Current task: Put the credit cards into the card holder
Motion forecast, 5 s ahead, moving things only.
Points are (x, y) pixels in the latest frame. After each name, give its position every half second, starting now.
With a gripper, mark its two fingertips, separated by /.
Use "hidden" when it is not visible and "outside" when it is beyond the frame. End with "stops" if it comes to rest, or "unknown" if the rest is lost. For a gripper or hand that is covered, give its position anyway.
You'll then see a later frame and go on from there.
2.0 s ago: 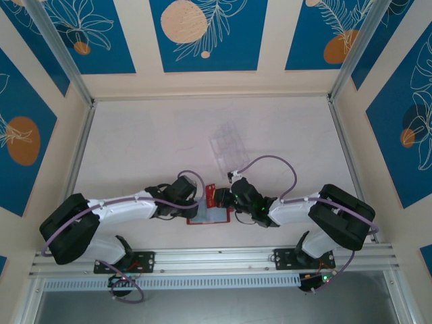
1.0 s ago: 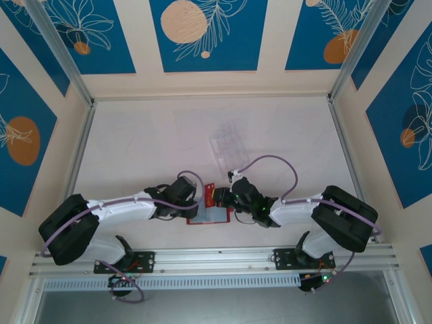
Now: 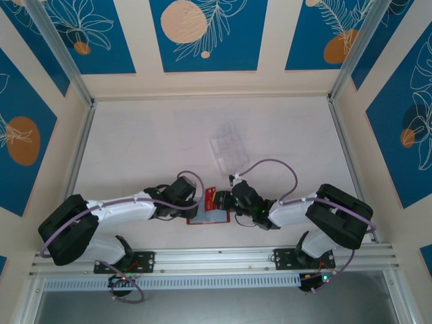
red credit card: (211, 198) (211, 205) (211, 208) (211, 211) (212, 212) (213, 211) (211, 211) (211, 211) (210, 209) (205, 209) (200, 208)
robot's right gripper: (215, 196)/(215, 196) (215, 202)/(216, 202) (218, 207)/(218, 207) (218, 210)/(218, 210) (218, 210)/(218, 210) (219, 208)/(219, 208) (216, 208)/(216, 208) (215, 207)/(216, 207) (215, 205)/(215, 205) (210, 206)/(211, 206) (206, 206)/(206, 206)

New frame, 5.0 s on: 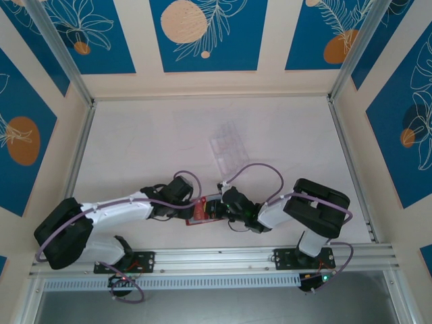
red credit card: (200, 208) (200, 209) (197, 209) (196, 209) (197, 209) (197, 209) (198, 208) (208, 205) (214, 204) hidden hidden
red card holder: (206, 209) (206, 209) (206, 209) (206, 209) (206, 209) (206, 209) (206, 207) (215, 202) (216, 202) (212, 203) (212, 204)
robot's left gripper: (183, 209)/(190, 210) (180, 207)/(183, 207) (182, 209)/(184, 210) (182, 209)/(185, 210) (182, 210)/(185, 210) (182, 210)/(185, 210) (182, 209)/(185, 210) (185, 209)/(188, 210) (184, 210)/(188, 210) (180, 210)/(186, 210) (177, 204)/(183, 205)
robot's right gripper: (206, 206)/(206, 206) (205, 206)/(206, 206) (204, 206)/(204, 206) (201, 206)/(202, 206) (208, 195)/(215, 195) (220, 204)/(234, 201) (231, 200)/(232, 200) (241, 188)/(242, 188) (217, 190)/(218, 190) (193, 198)/(200, 198) (198, 181)/(207, 180)

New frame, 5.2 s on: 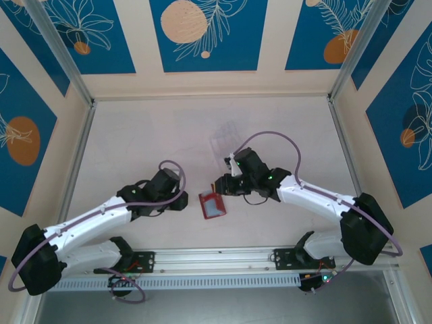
red card holder: (212, 204) (210, 203) (211, 203) (211, 202) (211, 202) (210, 201) (209, 199) (212, 193) (225, 185) (223, 200) (214, 207)
robot's left gripper: (177, 198)/(185, 199) (189, 193)/(195, 194) (191, 199)/(197, 200) (191, 203)/(197, 203) (192, 202)/(197, 203) (192, 203)/(197, 203) (192, 203)/(197, 204) (192, 203)/(198, 204) (175, 203)/(184, 203) (157, 201)/(168, 200) (158, 197)/(166, 196)
robot's right gripper: (215, 188)/(218, 188) (206, 204)/(212, 204) (206, 203)/(212, 203) (205, 197)/(215, 197) (212, 195)/(223, 194) (208, 197)/(218, 197) (205, 191)/(213, 193) (209, 195)/(210, 195) (230, 181)/(232, 181) (222, 198)/(226, 195) (204, 200)/(216, 195)

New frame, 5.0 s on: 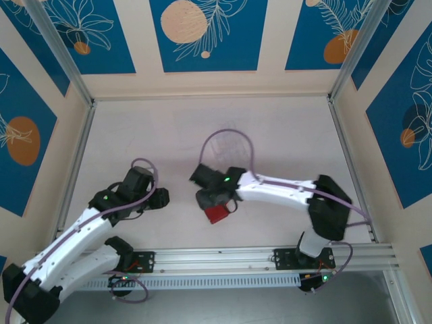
robot's left gripper: (157, 197)/(166, 196) (198, 193)/(202, 193) (207, 204)/(210, 205) (206, 208)/(209, 209) (206, 209)/(209, 209) (206, 209)/(209, 209) (206, 209)/(209, 209) (206, 209)/(209, 210) (206, 209)/(209, 210) (206, 209)/(209, 209) (194, 189)/(204, 190)
robot's right gripper: (204, 201)/(215, 195) (230, 193)/(241, 193) (227, 193)/(233, 193) (228, 193)/(232, 193) (229, 195)/(233, 195) (229, 196)/(230, 196) (222, 201)/(222, 201) (218, 204)/(218, 203) (217, 204)/(218, 204) (217, 205)/(217, 205) (212, 189)/(221, 188)

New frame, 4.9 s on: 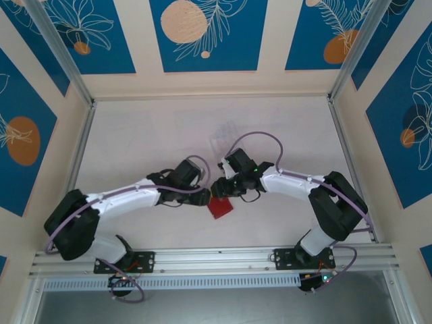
robot's left gripper: (198, 197)/(207, 198) (167, 173)/(189, 173) (126, 165)/(152, 163) (122, 158)/(145, 159) (121, 154)/(145, 153) (124, 153)/(148, 153) (125, 153)/(149, 153) (124, 155)/(148, 155) (129, 153)/(152, 155) (126, 152)/(150, 153) (130, 152)/(153, 154)
robot's right gripper: (213, 194)/(221, 193) (217, 176)/(237, 174) (262, 156)/(286, 157) (274, 151)/(298, 151) (272, 154)/(294, 153) (271, 151)/(292, 149) stops

